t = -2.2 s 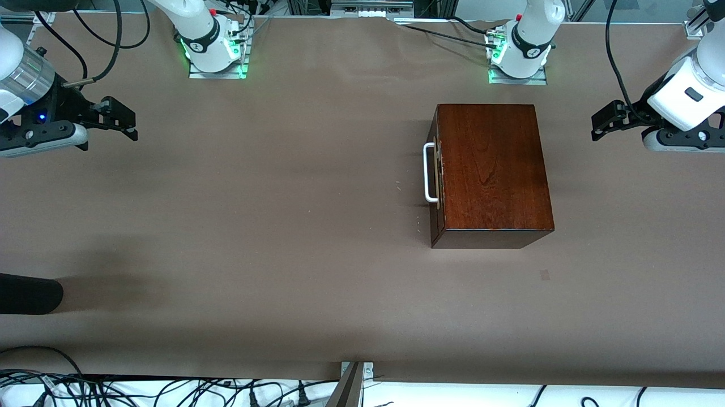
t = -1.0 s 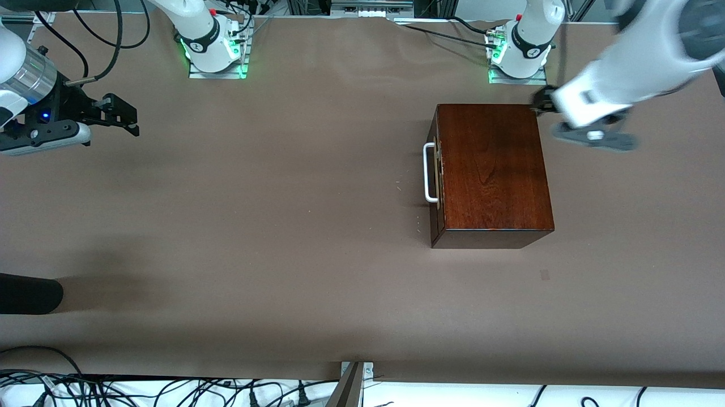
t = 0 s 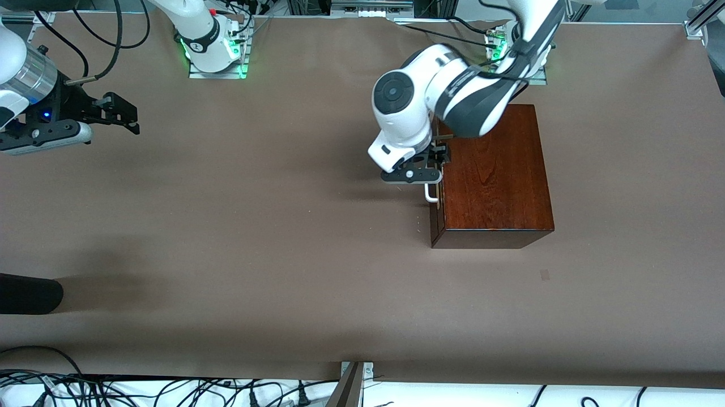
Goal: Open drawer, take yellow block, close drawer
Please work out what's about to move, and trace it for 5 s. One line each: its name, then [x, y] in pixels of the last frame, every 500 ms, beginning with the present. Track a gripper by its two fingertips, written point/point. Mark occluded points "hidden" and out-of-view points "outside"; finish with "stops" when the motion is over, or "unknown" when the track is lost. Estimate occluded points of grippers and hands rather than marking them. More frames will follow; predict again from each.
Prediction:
wooden drawer with white handle: [480, 174] [480, 174] [480, 174] [472, 174] [455, 174] [446, 174] stops
robot's left gripper: [403, 164]/[438, 163] [402, 178]/[434, 176] [400, 182]/[431, 179] [388, 181]/[420, 180] [365, 180]/[397, 179] [359, 179]/[391, 179] [359, 167]/[392, 166] [414, 166]/[454, 162] [538, 168]/[586, 164] [618, 159]/[666, 156] [617, 143]/[665, 141]
robot's right gripper: [90, 138]/[136, 130] [90, 138]/[135, 130] [90, 138]/[135, 130] [90, 138]/[135, 130] [90, 138]/[135, 130] [90, 138]/[135, 129] [90, 138]/[135, 130] [91, 140]/[136, 131] [110, 138]/[153, 127] [199, 132]/[234, 107] [323, 130]/[341, 97]

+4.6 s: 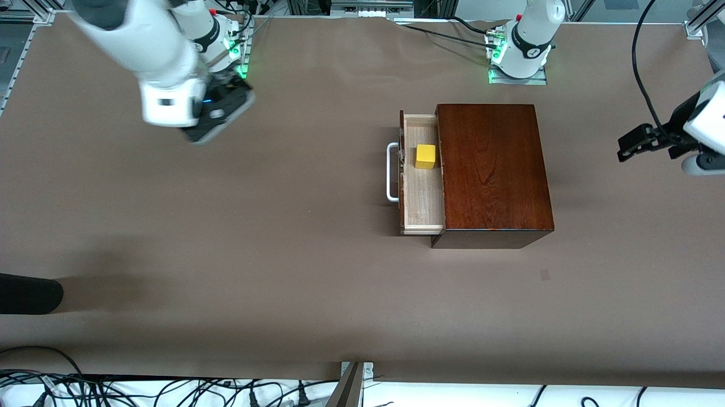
yellow block: [425, 156] [425, 156] [425, 156] [425, 156] [425, 156] [424, 156] [423, 150] [411, 142] [323, 183] [222, 198] [181, 195]
robot's left gripper: [621, 156]/[669, 153] [618, 143]/[667, 141] [618, 141]/[666, 139] [619, 138]/[667, 136] [617, 138]/[666, 136] [617, 138]/[665, 136] [615, 137]/[664, 136] [614, 137]/[663, 136] [583, 129]/[632, 132] [482, 105]/[518, 128] [396, 120]/[410, 155]
robot's right gripper: [211, 131]/[244, 104] [335, 133]/[352, 99] [402, 144]/[409, 113] [420, 154]/[422, 126] [420, 163]/[421, 135] [422, 164]/[423, 138] [421, 160]/[422, 144] [411, 144]/[414, 126] [311, 193]/[325, 174] [203, 206]/[223, 189] [160, 195]/[180, 184]

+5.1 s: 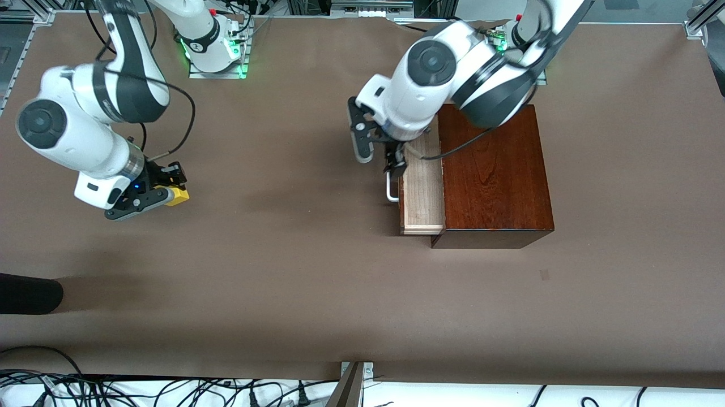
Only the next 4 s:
wooden drawer with white handle: [443, 174] [443, 174] [452, 174] [473, 174] stops
yellow block: [176, 194] [190, 185] [201, 177] stops
robot's left gripper: [382, 134]/[390, 169] [366, 156]/[366, 187] [393, 160]/[391, 189] [421, 158]/[421, 189] [413, 153]/[415, 185] [482, 147]/[501, 182] [579, 151]/[616, 182] [634, 145]/[686, 149] [622, 137]/[669, 135]
robot's right gripper: [160, 193]/[180, 185] [180, 182]/[198, 178] [190, 174]/[207, 171] [192, 173]/[209, 172] [179, 178]/[209, 177] [139, 172]/[176, 166] [103, 150]/[146, 139] [94, 150]/[140, 139] [80, 150]/[128, 140]

